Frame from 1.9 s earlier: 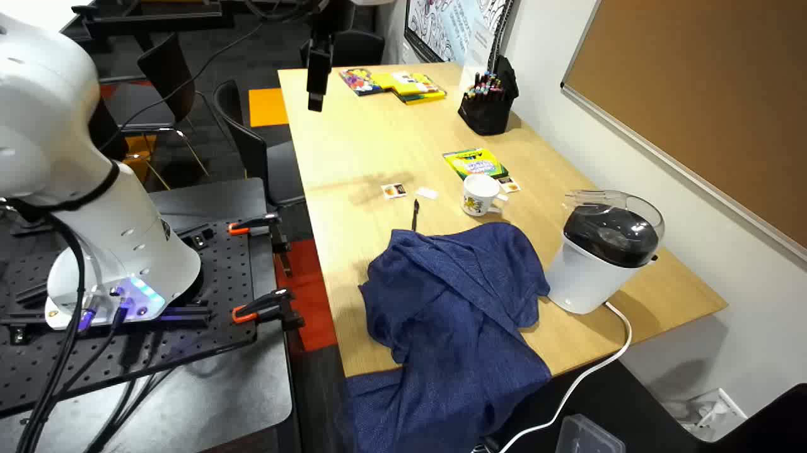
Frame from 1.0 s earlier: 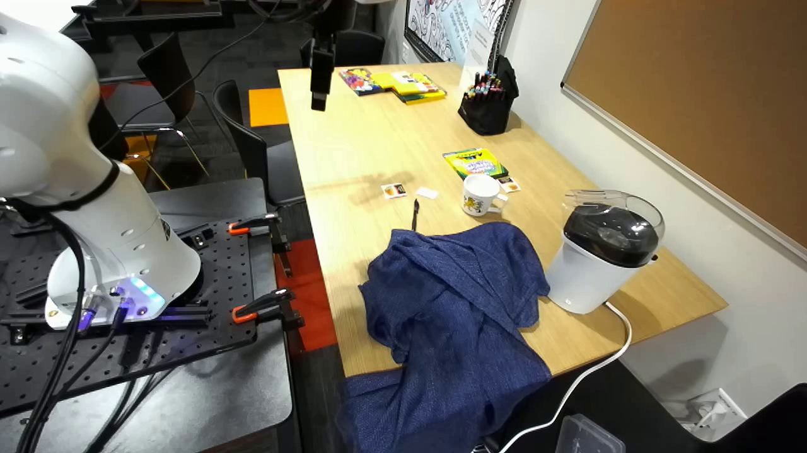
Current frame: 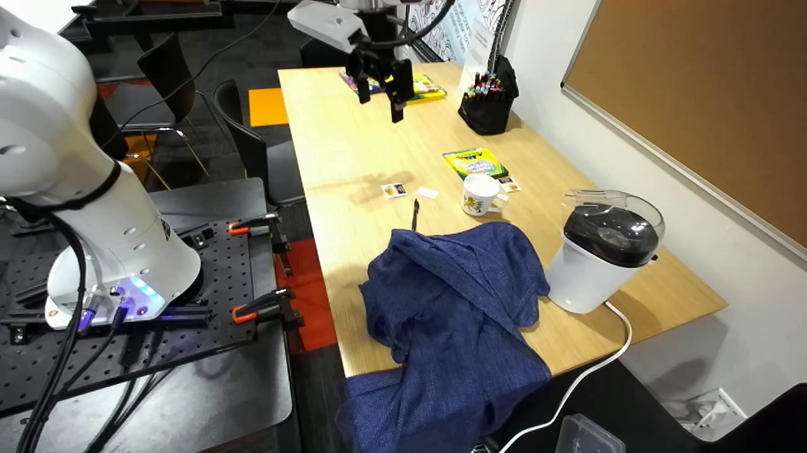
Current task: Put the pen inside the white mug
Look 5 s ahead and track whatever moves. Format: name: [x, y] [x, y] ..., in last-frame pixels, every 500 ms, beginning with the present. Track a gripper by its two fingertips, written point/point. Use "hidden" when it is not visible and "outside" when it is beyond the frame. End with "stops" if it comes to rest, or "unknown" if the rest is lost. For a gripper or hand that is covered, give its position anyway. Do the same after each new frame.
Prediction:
gripper: [399, 120]/[368, 103] [424, 137]/[387, 126] [420, 160]/[383, 147] [421, 159]/[384, 146] [421, 166]/[384, 159] [426, 183]/[391, 178] [435, 195]/[402, 193] [434, 203]/[403, 201] [431, 209]/[405, 207] [427, 213]/[408, 211] [420, 212]/[416, 212]

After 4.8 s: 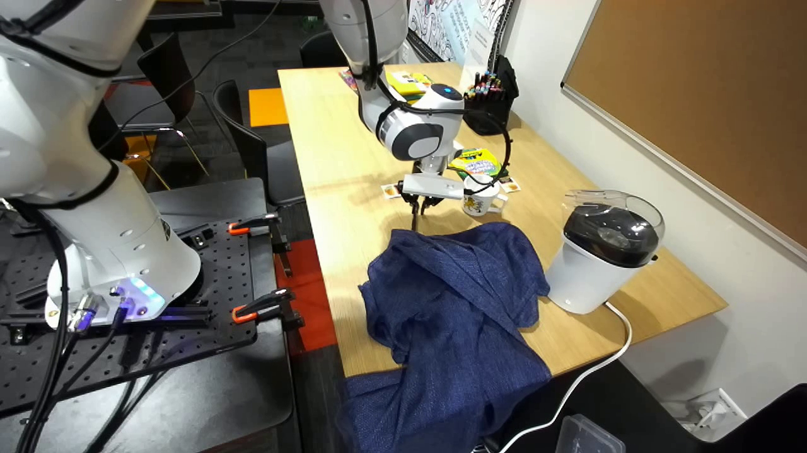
black pen: [415, 216] [415, 216] [416, 216] [420, 208] [431, 180] [441, 168] [442, 162] [437, 162] [432, 162] [450, 161] [460, 156]
gripper: [422, 213]/[414, 212] [423, 213]/[413, 212] [418, 215]/[414, 214] [421, 207]/[418, 207] [435, 176]/[431, 176] [447, 163]/[443, 162] [449, 158]/[445, 157] [438, 163]/[434, 161] [437, 163]/[434, 161] [455, 159]/[451, 157] [467, 151]/[463, 150]

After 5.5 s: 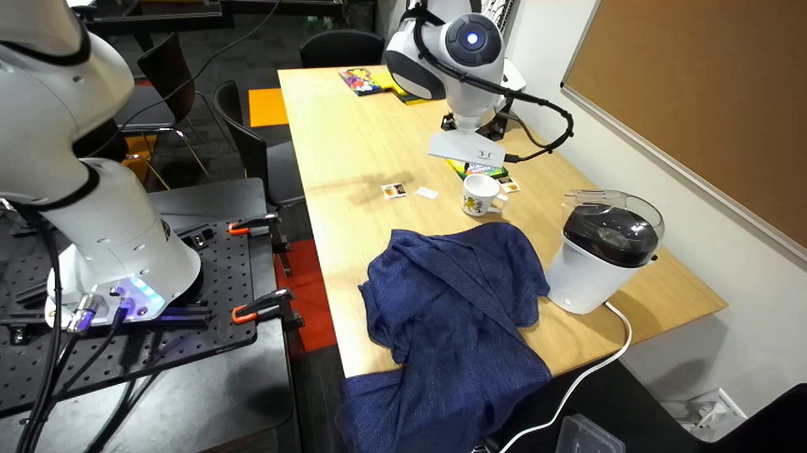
black pen: [469, 155] hidden hidden hidden hidden hidden hidden hidden hidden [478, 196] [478, 196]
gripper: [475, 145]/[471, 145] [479, 141]/[475, 141] [476, 142]/[472, 142] [494, 128]/[490, 129] [488, 142]/[483, 142] [488, 148]/[484, 148] [486, 154]/[482, 153] [485, 159]/[480, 159] [494, 163]/[470, 160] [501, 147]/[468, 143] [513, 113]/[478, 111]

